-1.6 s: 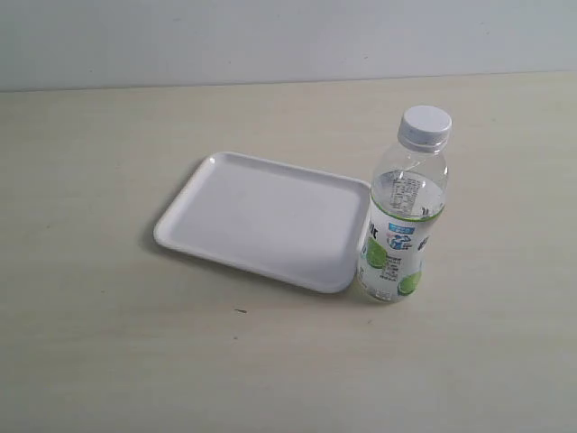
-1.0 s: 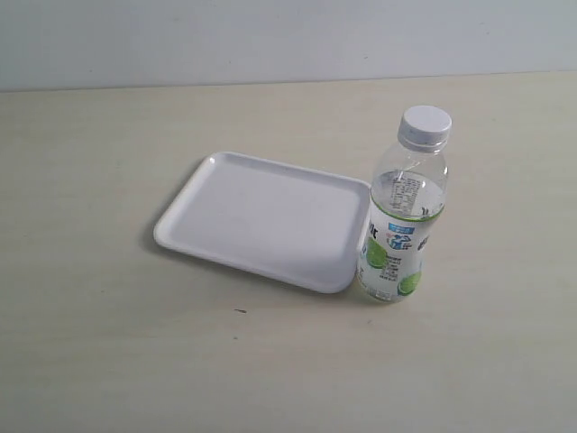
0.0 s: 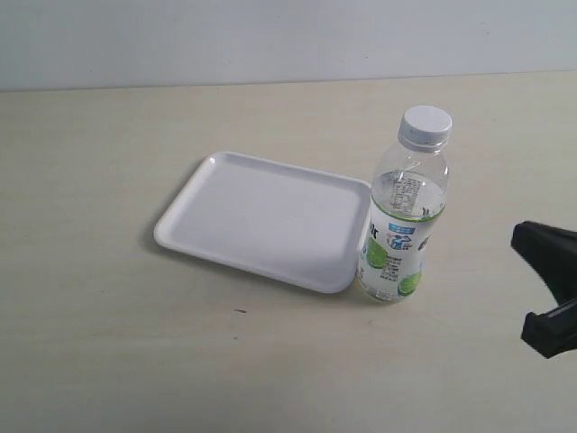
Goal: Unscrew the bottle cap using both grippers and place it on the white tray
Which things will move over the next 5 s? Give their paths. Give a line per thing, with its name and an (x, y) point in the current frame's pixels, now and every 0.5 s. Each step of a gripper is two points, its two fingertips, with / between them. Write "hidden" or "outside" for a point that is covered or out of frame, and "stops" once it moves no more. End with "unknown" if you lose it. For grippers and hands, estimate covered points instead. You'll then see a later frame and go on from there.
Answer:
white bottle cap: (425, 126) (425, 126) (425, 126) (418, 120) (418, 120) (419, 117) (424, 111) stops
clear plastic bottle with lime label: (403, 215) (403, 215) (403, 215) (398, 207) (398, 207) (400, 205) (404, 198) stops
robot's right gripper: (515, 233)/(516, 233) (415, 282)/(446, 254) (394, 259)/(434, 227) (382, 252)/(417, 212) (373, 255)/(411, 212) (364, 252)/(398, 211) (362, 243)/(390, 209) (360, 246)/(384, 214) (362, 242)/(387, 210) stops

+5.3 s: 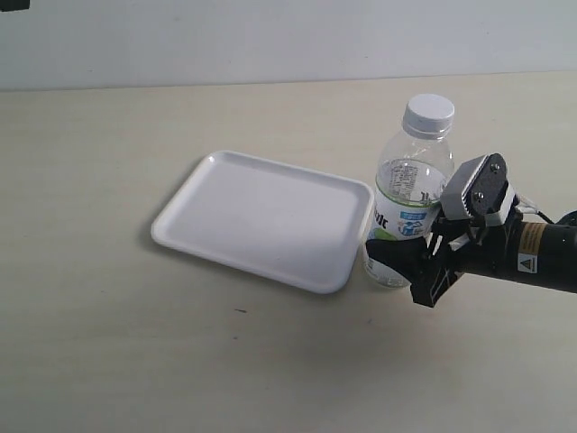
white bottle cap: (428, 115) (426, 115) (418, 124) (414, 131) stops
robot's left gripper: outside outside (268, 66)/(269, 66) (376, 53)/(403, 113) (386, 102)/(404, 170) (401, 95)/(423, 161) (410, 112)/(428, 158) (405, 115)/(433, 154) (396, 116)/(443, 138) (401, 77)/(437, 139) (419, 85)/(386, 159)
robot's right gripper: (366, 246)/(391, 213) (369, 241)/(395, 209) (369, 243)/(393, 205) stops

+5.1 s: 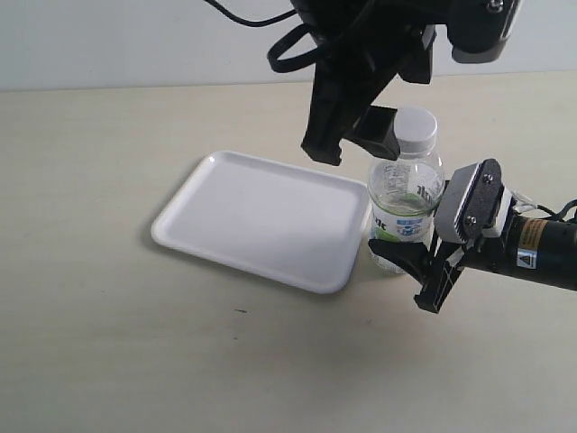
robot's left gripper: (421, 84)/(388, 158) (429, 92)/(399, 163) (428, 108)/(407, 158) (420, 112)/(420, 160) (411, 117)/(442, 154) (410, 117)/(446, 150) (412, 105)/(456, 151) (396, 65)/(367, 132) (415, 81)/(380, 142) (437, 76)/(404, 140) (434, 81)/(405, 146)

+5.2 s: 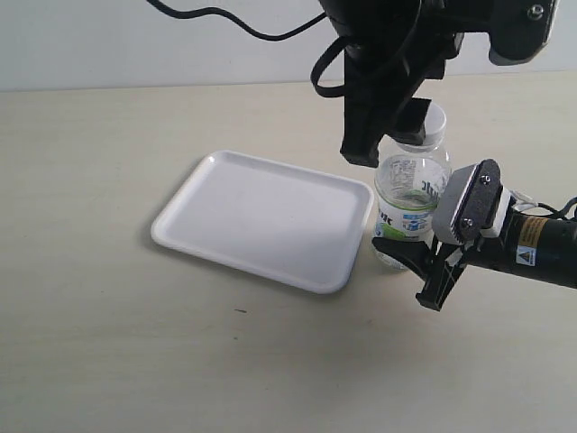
robot's left gripper: (433, 78)/(411, 144) (413, 90)/(406, 155) (408, 85)/(412, 148) (404, 82)/(415, 146) (400, 89)/(400, 154) (415, 98)/(407, 164) (420, 110)/(412, 174) (419, 96)/(410, 172) (407, 109)/(399, 166) (413, 106)/(406, 159) (419, 98)/(412, 165)
robot's right gripper: (376, 245)/(398, 202) (376, 245)/(398, 202) (376, 245)/(398, 202) (376, 245)/(397, 201) (377, 244)/(398, 199) (383, 237)/(404, 192) stops

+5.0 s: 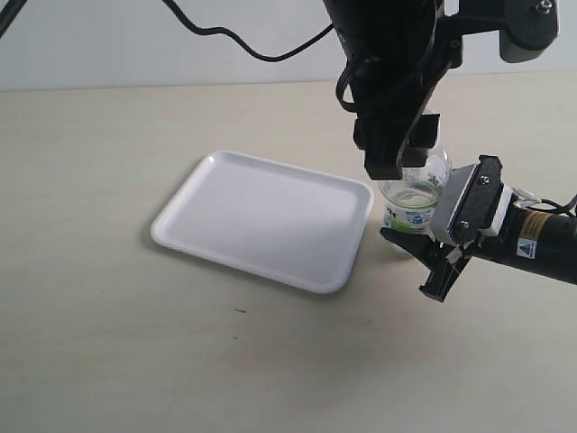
white bottle cap: (416, 133) (416, 131) (419, 126) (419, 125) (420, 109) (423, 88) hidden (274, 215) stops
clear plastic bottle with lime label: (413, 191) (414, 191) (415, 188) (415, 186) (416, 185) (417, 183) (422, 179) stops
robot's left gripper: (419, 98)/(412, 165) (418, 104)/(414, 160) (418, 108)/(421, 155) (402, 110)/(436, 144) (403, 106)/(442, 136) (390, 51)/(426, 88) (274, 25)/(293, 63) (276, 195)/(280, 226) (274, 197)/(279, 226) (271, 190)/(281, 235) (259, 182)/(269, 220)
robot's right gripper: (384, 235)/(406, 191) (384, 235)/(406, 191) (384, 235)/(406, 191) (384, 234)/(407, 191) (384, 234)/(407, 191) (384, 233)/(408, 191) (387, 232)/(417, 199) (385, 237)/(412, 203) stops

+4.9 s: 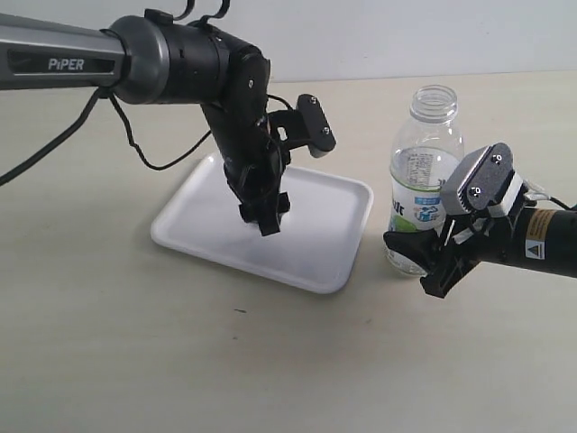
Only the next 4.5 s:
robot's left gripper: (263, 183)/(275, 227) (242, 200)/(242, 201) (239, 203)/(239, 204) (239, 203)/(239, 204) (242, 200)/(242, 201) (244, 198)/(244, 198) (249, 193)/(249, 193) stops
robot's right gripper: (384, 238)/(411, 203) (379, 247)/(403, 210) (376, 245)/(406, 206) (375, 242)/(411, 200) (379, 243)/(416, 206) (385, 239)/(430, 196) (394, 236)/(440, 189) (418, 232)/(469, 179) (478, 112)/(556, 30) (529, 53)/(541, 40)

